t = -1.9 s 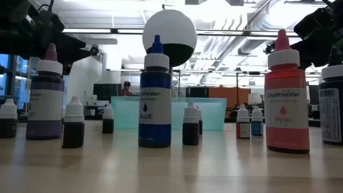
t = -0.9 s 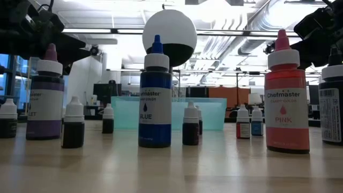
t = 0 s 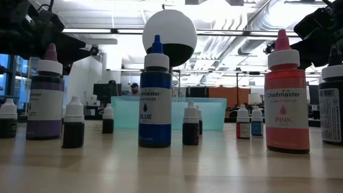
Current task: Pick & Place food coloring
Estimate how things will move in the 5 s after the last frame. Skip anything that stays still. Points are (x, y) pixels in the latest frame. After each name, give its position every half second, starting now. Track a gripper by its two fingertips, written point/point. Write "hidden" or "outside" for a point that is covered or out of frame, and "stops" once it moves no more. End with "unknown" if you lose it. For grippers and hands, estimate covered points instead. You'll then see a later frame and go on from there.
robot's right gripper: (280, 54)/(280, 54) (280, 54)/(280, 54) (280, 54)/(280, 54) (280, 54)/(280, 54) (280, 52)/(280, 52) (280, 38)/(280, 38) outside outside outside outside/(305, 8) (340, 33)/outside

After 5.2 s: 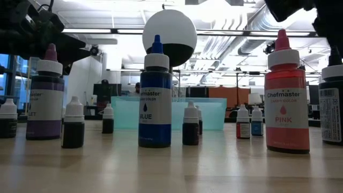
large black food coloring bottle: (337, 102) (337, 102) (337, 102) (337, 102) (336, 102) (336, 102) (336, 102) (338, 101) (326, 73) (287, 40) (249, 58)
robot's right gripper: (333, 47)/(340, 60) (326, 66)/(336, 79) (333, 69)/outside (331, 70)/outside (332, 69)/outside (338, 73)/outside (336, 84)/outside (339, 86)/outside (339, 56)/outside outside/(263, 5) (215, 22)/(220, 29)

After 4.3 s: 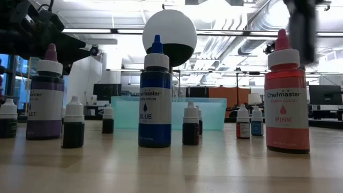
large black food coloring bottle: (303, 33) (264, 51) (226, 69) (203, 86) (202, 94) (205, 95) (207, 92) (207, 91) (215, 102) (217, 105) (215, 105)
robot's right gripper: (296, 10)/(300, 19) (228, 9)/(233, 16) (204, 47)/(208, 53) (202, 77)/(207, 79) (200, 84)/(206, 86) (202, 84)/(208, 86) (207, 81)/(213, 84) (206, 80)/(212, 82) (214, 97)/(221, 99) (212, 95)/(220, 98) (217, 89)/(226, 93)

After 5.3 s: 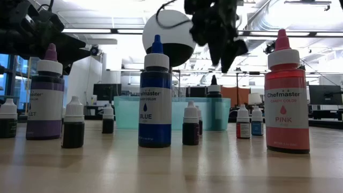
robot's right gripper: (215, 64)/(224, 71) (234, 5)/(235, 20) outside outside outside outside/(323, 13) (282, 10)/(265, 35) (289, 45)/(272, 65) (297, 48)/(276, 70) (289, 54)/(273, 72) (286, 58)/(275, 69)

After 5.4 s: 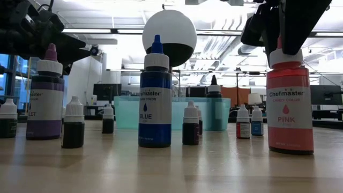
large pink food coloring bottle: (289, 98) (277, 55) (215, 1) (207, 26) (206, 69) (203, 93) (202, 99) (204, 101) stops
robot's right gripper: (286, 58)/(275, 69) outside/(263, 16) outside (207, 12)/(209, 17) (201, 56)/(206, 59) (199, 78)/(205, 80) (198, 85)/(204, 86) (200, 86)/(207, 87) (202, 86)/(209, 88) (201, 85)/(208, 87) (205, 87)/(213, 89)

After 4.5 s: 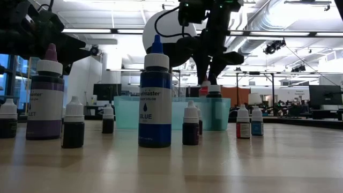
large black food coloring bottle: (214, 105) (215, 105) (215, 105) (217, 105) (221, 105) stops
large pink food coloring bottle: (204, 100) (206, 102) (207, 103) (212, 104) (218, 104) stops
translucent teal plastic bin: (172, 113) (172, 113) (173, 113) (175, 113) (180, 113) stops
robot's right gripper: (201, 85)/(208, 87) (205, 87)/(213, 89) (203, 94)/(210, 96) (210, 89)/(218, 90) (212, 89)/(219, 91) (214, 93)/(221, 94) (213, 92)/(225, 95) (210, 70)/(222, 74) outside/(204, 6) outside outside

